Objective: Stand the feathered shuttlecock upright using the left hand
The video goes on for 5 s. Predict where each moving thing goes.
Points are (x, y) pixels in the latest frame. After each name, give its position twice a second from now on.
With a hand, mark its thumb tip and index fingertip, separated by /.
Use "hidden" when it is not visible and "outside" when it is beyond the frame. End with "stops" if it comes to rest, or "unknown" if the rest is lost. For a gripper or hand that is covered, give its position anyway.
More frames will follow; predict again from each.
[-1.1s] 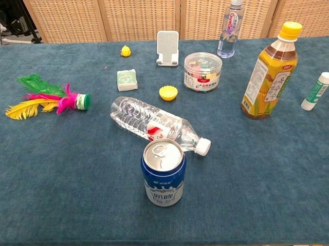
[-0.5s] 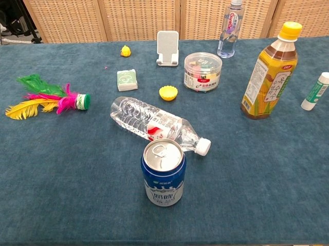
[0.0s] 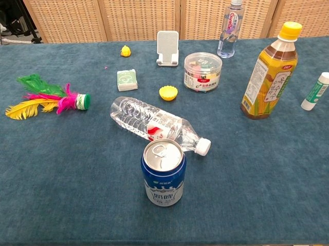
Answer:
colorful feathered shuttlecock: (49, 98) (49, 98) (49, 98) (49, 98) (49, 98) (49, 98) (49, 98) (49, 95) (48, 82) (45, 69) (46, 68)
left robot hand: outside outside outside (8, 72)/(15, 65) (17, 76)/(23, 70) (20, 80)/(25, 75) (22, 83)/(27, 78) (22, 78)/(25, 73) (25, 55)/(29, 50) (29, 35)/(33, 31) (34, 35)/(38, 30)

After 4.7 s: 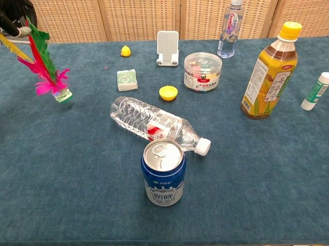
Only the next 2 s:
colorful feathered shuttlecock: (44, 65) (48, 70) (51, 73) stops
left robot hand: (30, 30)/(34, 27) (37, 38)/(41, 32) (42, 42)/(48, 34) (26, 8)/(30, 0) outside

